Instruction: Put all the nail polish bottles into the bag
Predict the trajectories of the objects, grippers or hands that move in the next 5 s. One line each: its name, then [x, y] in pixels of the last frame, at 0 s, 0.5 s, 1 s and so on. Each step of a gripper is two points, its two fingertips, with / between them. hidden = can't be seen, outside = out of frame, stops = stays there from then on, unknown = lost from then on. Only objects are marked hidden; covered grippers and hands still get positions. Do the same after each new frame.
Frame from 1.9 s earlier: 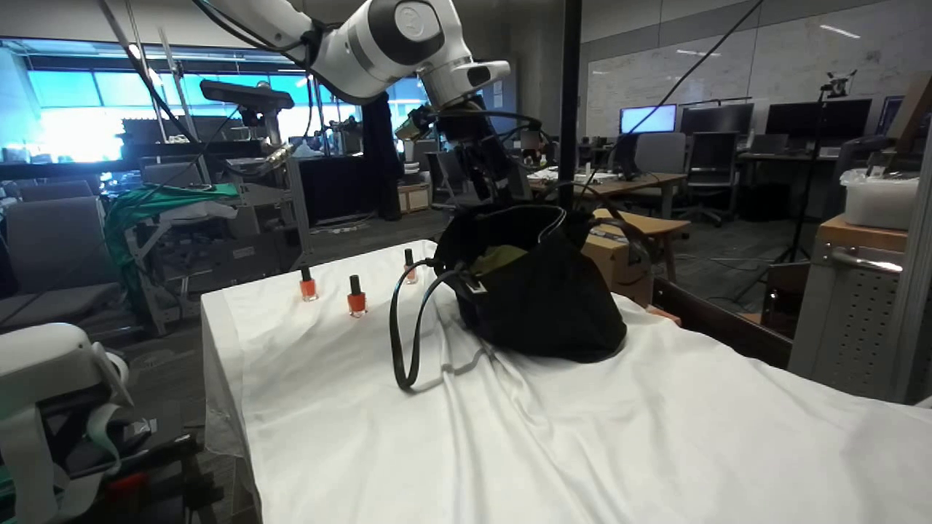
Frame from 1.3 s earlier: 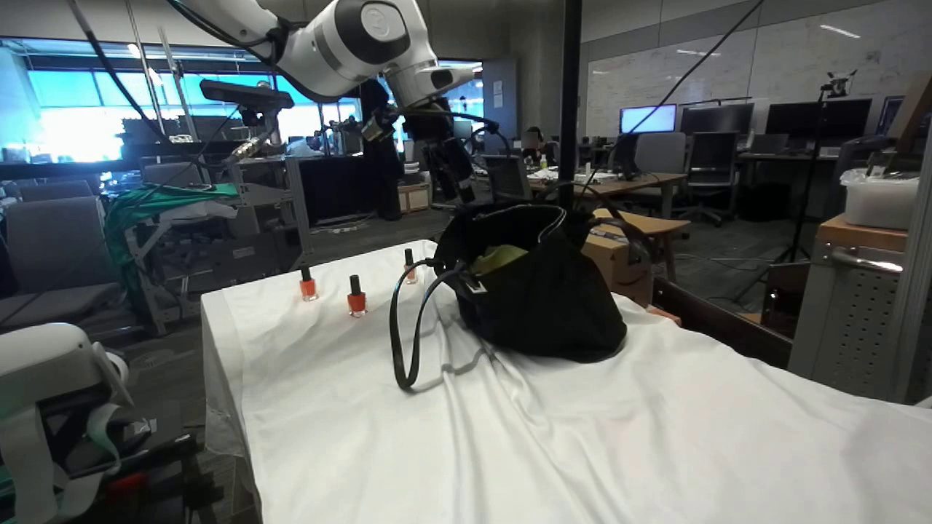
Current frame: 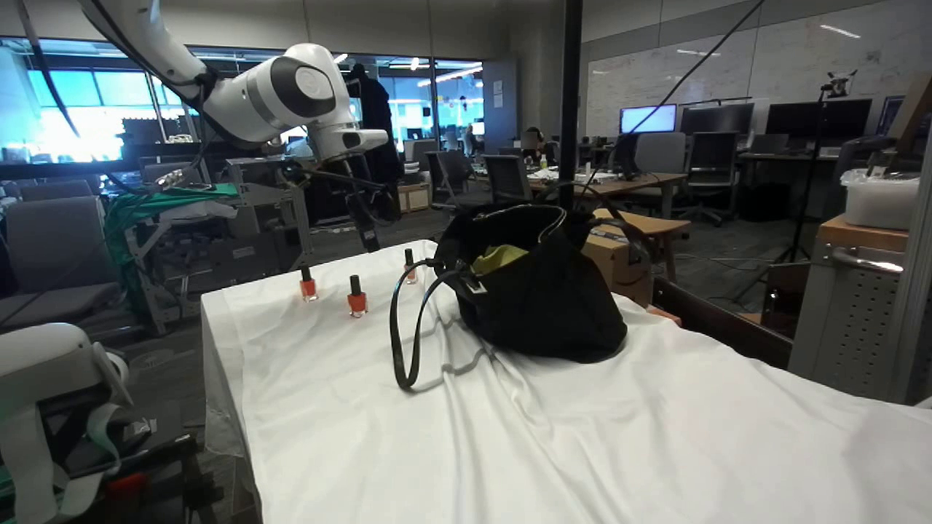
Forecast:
gripper: [375, 251]/[371, 247] [365, 272]/[357, 269] [359, 282]/[346, 278] [355, 281]/[339, 277] [357, 280]/[340, 275] [356, 277]/[340, 272] [357, 270]/[345, 261] [365, 276]/[363, 264] [374, 275]/[377, 262] [375, 277]/[383, 264] [370, 282]/[381, 269]

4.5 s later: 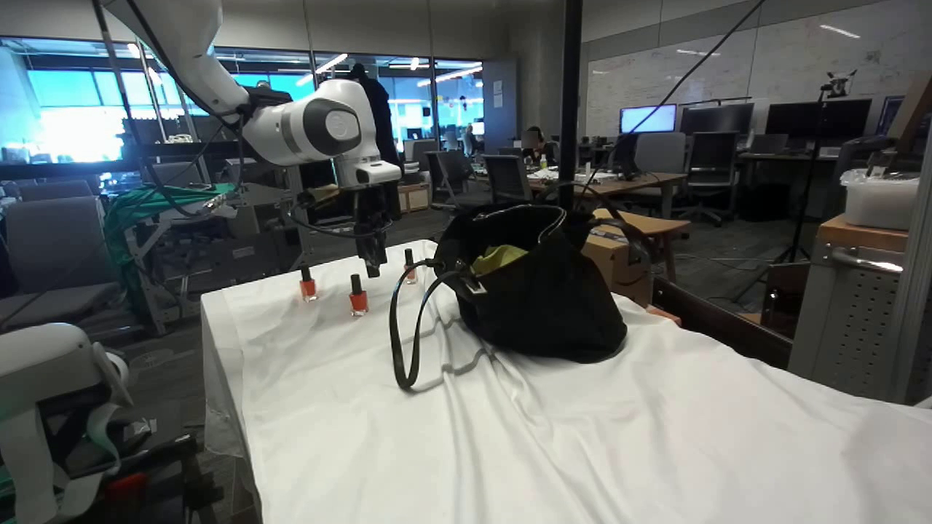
gripper: [375, 276]/[383, 264] [370, 282]/[382, 269] [364, 289]/[378, 276] [360, 298]/[376, 285] [359, 303]/[376, 289] [359, 308]/[376, 292] [357, 311]/[374, 295] stops

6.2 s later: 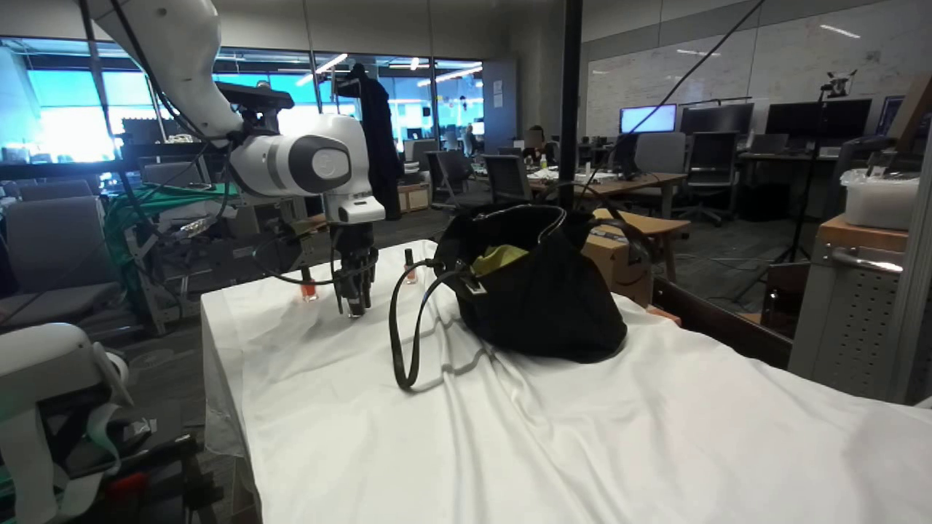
red nail polish bottle with black cap: [357, 295] [357, 289] [370, 267] [393, 242] [432, 217] [462, 217] [492, 217] hidden hidden hidden hidden
gripper: [358, 314]/[366, 307] [359, 309]/[367, 302] [365, 287]/[373, 280] [397, 261]/[403, 255] [440, 229]/[443, 223] [479, 211]/[480, 206] [504, 224]/[504, 218] [526, 230]/[524, 223] [530, 218]/[523, 207] [516, 215]/[508, 205] [466, 209]/[459, 201]

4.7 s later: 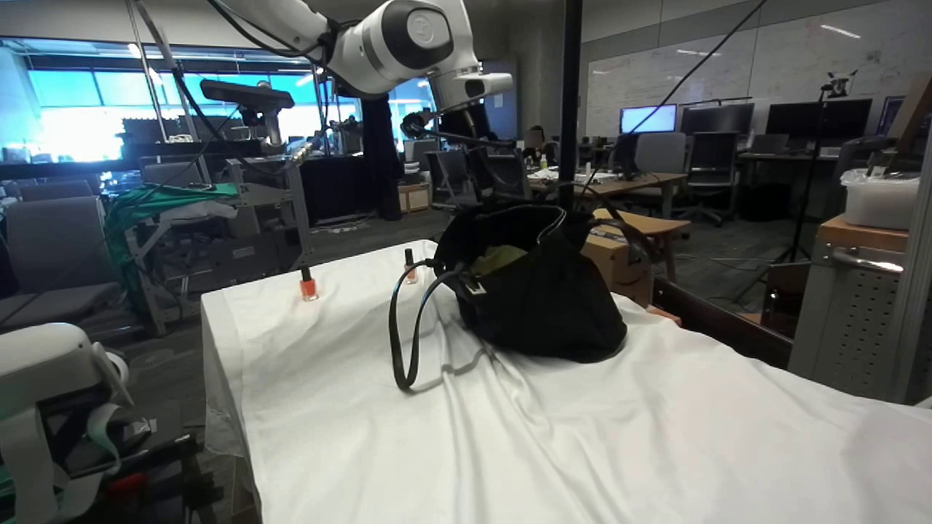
gripper: [491, 210]/[483, 202] [448, 211]/[442, 203] [419, 218]/[413, 211] [400, 231]/[395, 223] [392, 241]/[388, 234] [393, 245]/[388, 236] [397, 251]/[392, 242] [402, 261]/[398, 250] [407, 267]/[405, 256] [409, 273]/[407, 261] [409, 278]/[407, 267]

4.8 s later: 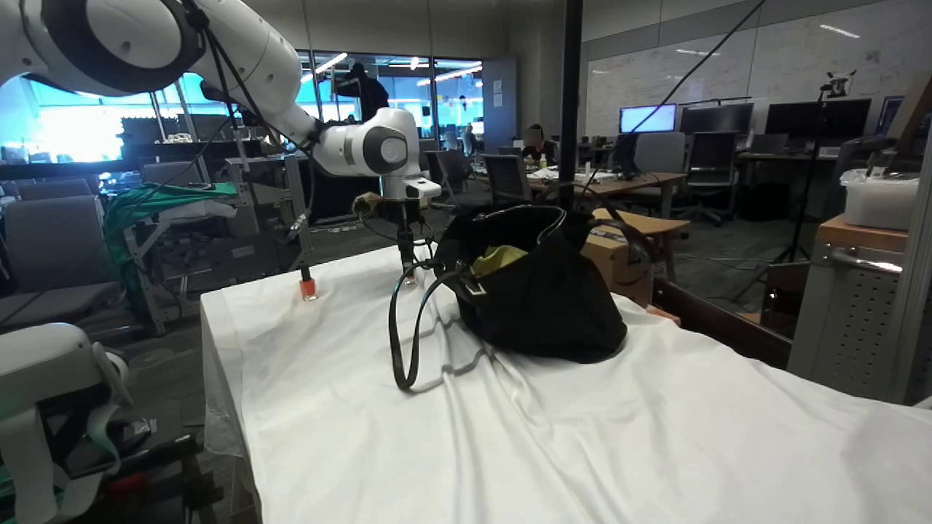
coral nail polish bottle with black cap: [411, 266] [411, 266] [411, 266] [411, 266] [411, 266] [410, 260] [410, 239] [423, 209] [442, 187] [450, 177] [447, 177]
gripper: [409, 276]/[407, 265] [410, 280]/[408, 269] [411, 280]/[409, 269] [410, 281]/[409, 272] [410, 282]/[409, 277] [410, 278]/[409, 273] [411, 253]/[411, 249] [424, 221]/[423, 217] [447, 200]/[447, 196] [453, 186]/[453, 182] [447, 186]/[448, 182]

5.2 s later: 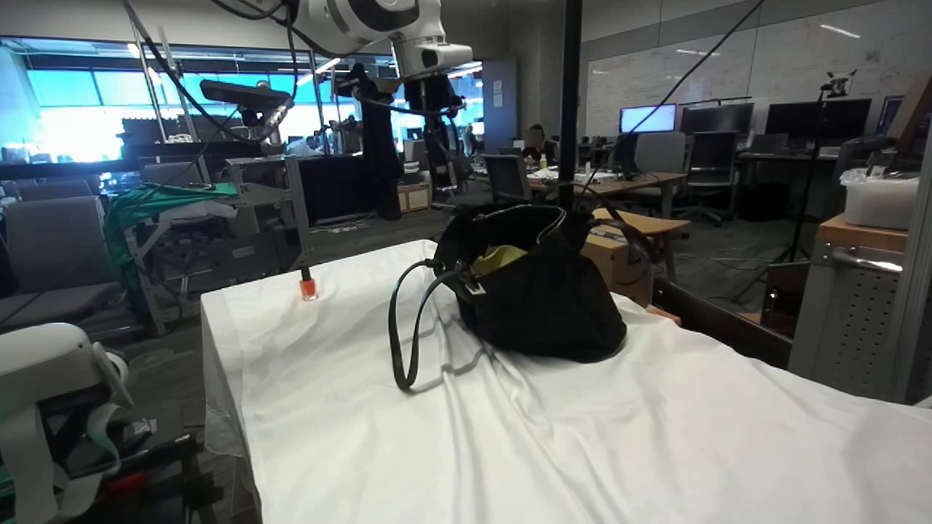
coral nail polish bottle with black cap: [446, 178] [491, 205] [521, 229] hidden hidden hidden hidden hidden hidden hidden hidden
gripper: [446, 186]/[448, 183] [495, 218]/[497, 214] [527, 255]/[528, 250] [526, 249]/[526, 244] [520, 246]/[518, 236] [513, 237]/[510, 225] [492, 221]/[488, 211] [455, 213]/[454, 205] [419, 220]/[420, 212] [391, 231]/[394, 223] [372, 239]/[375, 231]

